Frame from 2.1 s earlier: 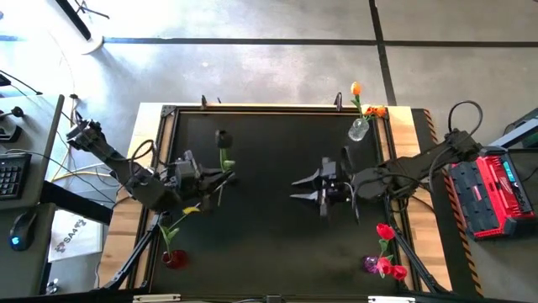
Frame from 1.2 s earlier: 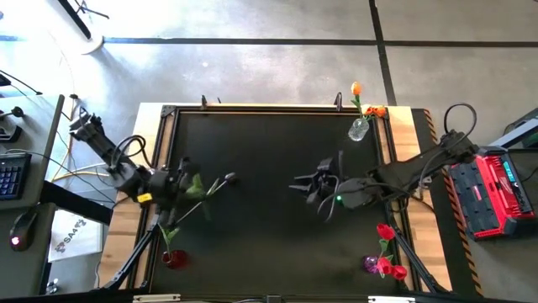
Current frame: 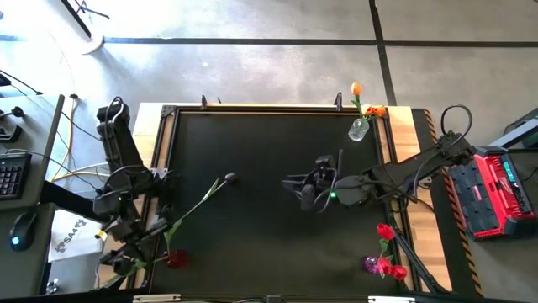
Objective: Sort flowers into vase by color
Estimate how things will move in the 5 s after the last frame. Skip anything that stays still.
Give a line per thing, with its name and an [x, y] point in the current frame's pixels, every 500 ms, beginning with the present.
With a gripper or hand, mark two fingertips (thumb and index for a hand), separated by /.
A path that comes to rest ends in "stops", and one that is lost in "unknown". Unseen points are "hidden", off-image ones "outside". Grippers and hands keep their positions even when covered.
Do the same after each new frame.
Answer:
black tulip with green stem: [141, 263] [152, 258] [165, 261] [175, 267] stops
black tulip with broad leaves: [169, 230] [166, 226] [163, 227] [163, 223] [165, 218] [165, 216] [163, 225] [162, 233] [164, 234] stops
left gripper: [148, 264]/[145, 266] [156, 258]/[152, 261] [165, 249]/[158, 257] [171, 216]/[158, 235] [175, 186]/[168, 204] [176, 166]/[173, 181] [174, 198]/[168, 209] [172, 219]/[164, 231] [179, 223]/[167, 240] [186, 183]/[180, 199] [192, 157]/[199, 172]
right gripper: [287, 176]/[281, 182] [285, 176]/[280, 182] [285, 176]/[280, 181] [285, 175]/[281, 182] [284, 177]/[279, 184] [284, 183]/[279, 191] [284, 190]/[281, 198] stops

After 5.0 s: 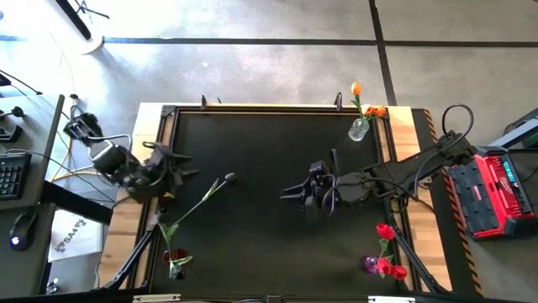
black tulip with green stem: [204, 199] [204, 199] [204, 199] [204, 199] [204, 197] [205, 189] [205, 182] [186, 183] [155, 191] [143, 213] [144, 238]
left gripper: [192, 157]/[199, 172] [204, 173]/[215, 183] [205, 187]/[218, 195] [207, 189]/[216, 196] [210, 189]/[214, 192] [207, 182]/[210, 185] [204, 176]/[207, 179] [187, 181]/[188, 184] [161, 194]/[158, 197] [141, 221]/[138, 223] [142, 242]/[139, 244]
right gripper: [282, 190]/[279, 198] [282, 190]/[279, 198] [286, 197]/[283, 206] [286, 197]/[284, 206] [286, 195]/[283, 203] [286, 190]/[282, 198] [286, 185]/[281, 193] [283, 183]/[278, 190] [279, 183]/[273, 189] [277, 184]/[271, 190] [273, 192]/[266, 197]

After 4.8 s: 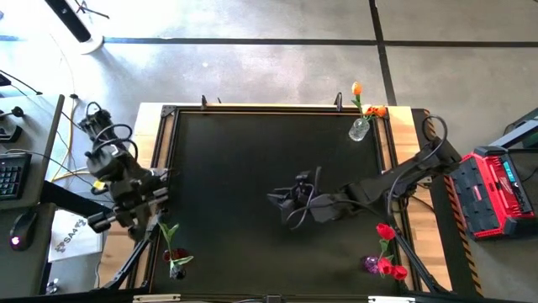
black tulip with green stem: [146, 228] [141, 252] [150, 259] [161, 265] [157, 260] [162, 255] [168, 260] [174, 262] stops
left gripper: [144, 234]/[140, 236] [140, 254]/[136, 256] [146, 259]/[143, 261] [154, 263]/[150, 265] [151, 258]/[148, 260] [168, 242]/[145, 256] [163, 232]/[137, 250] [161, 215]/[135, 234] [176, 186]/[171, 194] [201, 173]/[201, 175] [232, 151]/[232, 153]
right gripper: [273, 189]/[266, 195] [272, 195]/[265, 200] [270, 196]/[264, 201] [269, 198]/[263, 202] [271, 203]/[265, 208] [269, 199]/[264, 205] [264, 204]/[260, 211] [260, 208]/[256, 215] [271, 205]/[270, 208] [307, 176]/[307, 178] [322, 150]/[322, 152]

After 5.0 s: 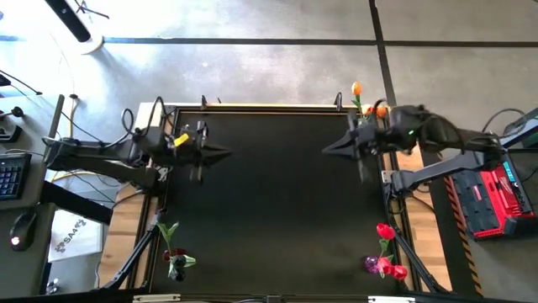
left gripper: [232, 151]/[232, 153] [228, 148]/[228, 151] [218, 146]/[218, 149] [213, 150]/[213, 153] [213, 158]/[213, 160] [213, 163]/[213, 165] [212, 159]/[212, 161] [210, 156]/[210, 159] [210, 156]/[210, 158] [212, 162]/[212, 164] [212, 163]/[212, 165]
right gripper: [322, 150]/[322, 152] [328, 137]/[328, 140] [335, 141]/[335, 144] [335, 150]/[335, 153] [333, 157]/[333, 159] [331, 163]/[331, 165] [334, 166]/[334, 168] [341, 166]/[341, 167] [339, 168]/[339, 170] [338, 171]/[338, 173] [339, 175]/[339, 177]

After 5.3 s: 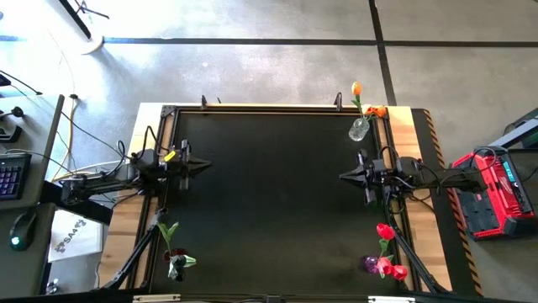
human hand: outside outside outside outside outside [2, 248]/[19, 226] [3, 239]/[19, 215] stops

